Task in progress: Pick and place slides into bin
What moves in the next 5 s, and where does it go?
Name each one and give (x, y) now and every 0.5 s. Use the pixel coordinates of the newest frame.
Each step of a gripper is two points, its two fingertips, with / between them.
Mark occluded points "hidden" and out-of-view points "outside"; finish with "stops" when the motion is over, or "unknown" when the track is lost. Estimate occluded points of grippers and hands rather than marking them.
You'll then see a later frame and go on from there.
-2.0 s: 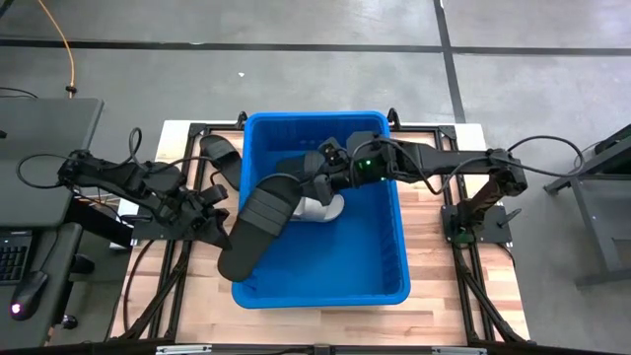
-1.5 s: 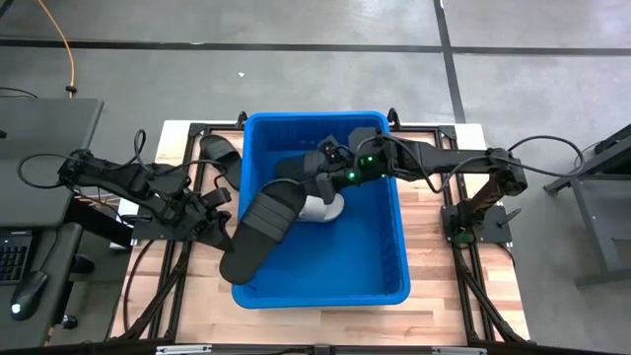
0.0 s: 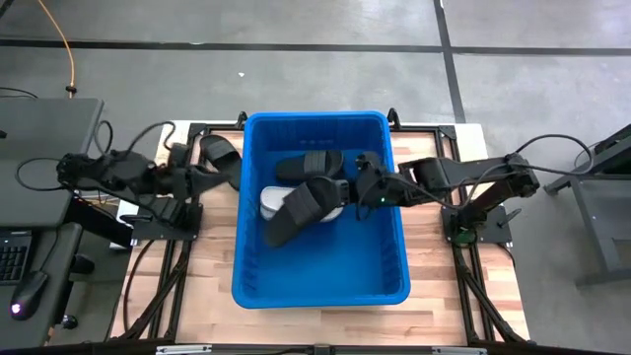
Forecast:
black slide sandal: (302, 211) (304, 217) (288, 235) (287, 249) (295, 255) (308, 254) stops
blue plastic bin: (319, 210) (319, 210) (313, 210) (308, 212) (307, 212) (310, 211) stops
robot's left gripper: (234, 178)/(231, 181) (218, 154)/(215, 155) (220, 160)/(215, 162) (220, 162)/(215, 165) (220, 161)/(215, 165) (220, 161)/(215, 165) (220, 162)/(215, 166) (221, 172)/(214, 177) (222, 179)/(215, 188) (202, 139)/(209, 150) (198, 139)/(211, 150)
robot's right gripper: (331, 189)/(331, 189) (336, 200)/(337, 200) (313, 225)/(313, 225) (310, 230)/(310, 230) (331, 246)/(332, 246) (340, 250)/(343, 251) (342, 252)/(350, 254) (337, 234)/(349, 235) (328, 236)/(342, 234) (323, 233)/(336, 230) (332, 210)/(345, 205)

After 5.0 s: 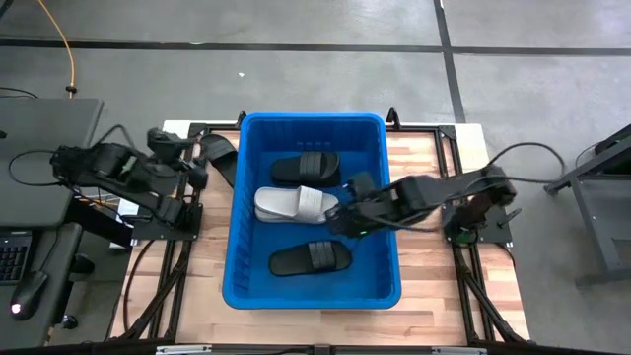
robot's left gripper: (198, 139)/(211, 150) (206, 164)/(218, 174) (196, 145)/(208, 145) (190, 102)/(193, 96) (196, 77)/(192, 69) (190, 102)/(208, 95) (193, 135)/(213, 130) (191, 146)/(211, 140) (212, 159)/(226, 148) (223, 165)/(230, 150) (226, 161)/(227, 144)
robot's right gripper: (332, 210)/(345, 205) (353, 189)/(366, 184) (354, 184)/(368, 179) (354, 179)/(367, 174) (353, 189)/(366, 182) (354, 196)/(367, 188) (355, 196)/(368, 187) (356, 192)/(368, 183) (355, 196)/(368, 187) (355, 191)/(368, 182) (358, 184)/(371, 174)

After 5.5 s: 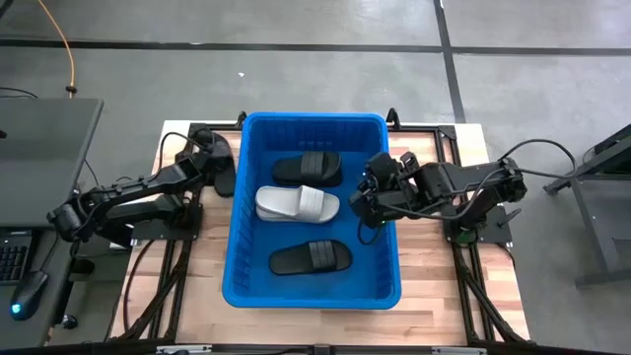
black slide sandal: (220, 164) (217, 154) (215, 145) (212, 135) (211, 108) (209, 85) (229, 102) (247, 133) (257, 156) (266, 180) (275, 188)
robot's left gripper: (212, 153)/(212, 137) (215, 151)/(216, 138) (222, 138)/(222, 138) (211, 122)/(211, 122) (203, 90)/(203, 90) (193, 72)/(193, 72) (216, 88)/(216, 88) (251, 135)/(251, 135) (259, 163)/(259, 163) (261, 180)/(261, 180) (263, 182)/(263, 182)
robot's right gripper: (358, 178)/(371, 168) (353, 178)/(366, 169) (353, 178)/(366, 169) (353, 178)/(366, 169) (354, 174)/(366, 164) (352, 166)/(365, 156) (349, 165)/(361, 155) (343, 167)/(356, 159) (334, 178)/(345, 172) (308, 193)/(322, 184) (298, 190)/(311, 181)

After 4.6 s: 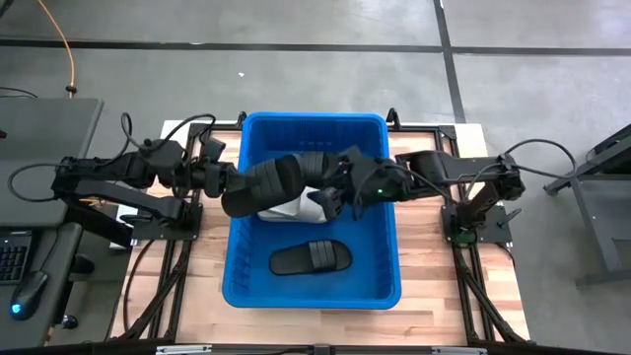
black slide sandal: (268, 184) (277, 188) (278, 193) (283, 202) (298, 223) (305, 240) (303, 252) (305, 255) (305, 260) stops
robot's left gripper: (261, 180)/(261, 180) (266, 183)/(266, 183) (270, 189)/(270, 189) (268, 184)/(267, 185) (234, 135)/(232, 138) (215, 122)/(213, 125) (219, 131)/(215, 135) stops
robot's right gripper: (308, 195)/(322, 185) (296, 192)/(309, 183) (299, 185)/(303, 183) (312, 193)/(313, 193) (332, 218)/(332, 218) (322, 230)/(322, 230) (315, 242)/(315, 242) (322, 245)/(322, 245) (331, 258)/(334, 258) (326, 251)/(337, 250) (327, 258)/(345, 255)

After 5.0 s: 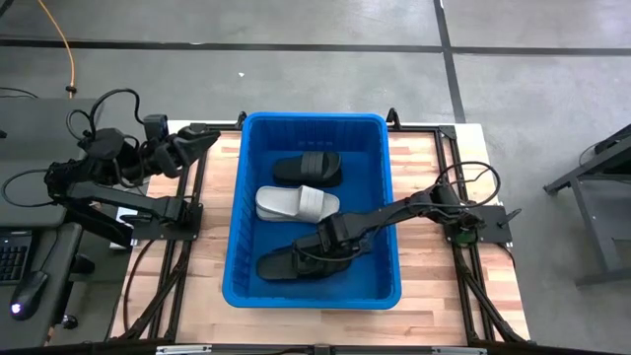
robot's left gripper: (221, 133)/(217, 137) (213, 140)/(209, 147) (215, 150)/(209, 157) (215, 165)/(206, 174) (209, 173)/(198, 184) (203, 171)/(189, 182) (225, 177)/(216, 188) (223, 171)/(216, 182) (221, 172)/(215, 182) (227, 174)/(221, 182) (229, 172)/(223, 180)
robot's right gripper: (327, 258)/(345, 255) (319, 263)/(337, 261) (331, 248)/(350, 243) (242, 258)/(248, 240) (278, 248)/(274, 231) (361, 225)/(350, 209) (391, 220)/(380, 205) (409, 218)/(396, 204) (408, 225)/(394, 212) (413, 224)/(400, 210) (431, 221)/(417, 203)

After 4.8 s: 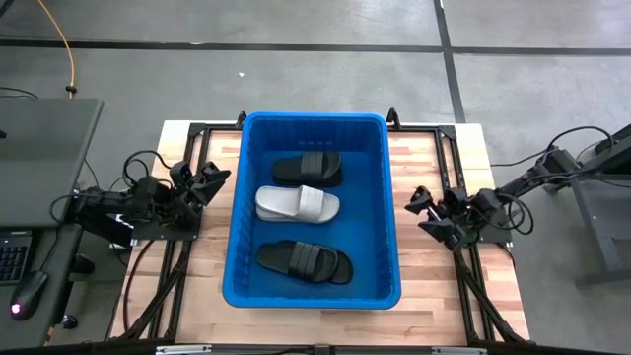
robot's right gripper: (418, 225)/(405, 209) (431, 219)/(418, 202) (438, 218)/(425, 201) (429, 213)/(418, 197) (426, 212)/(415, 197) (421, 215)/(411, 200) (412, 222)/(404, 206) stops

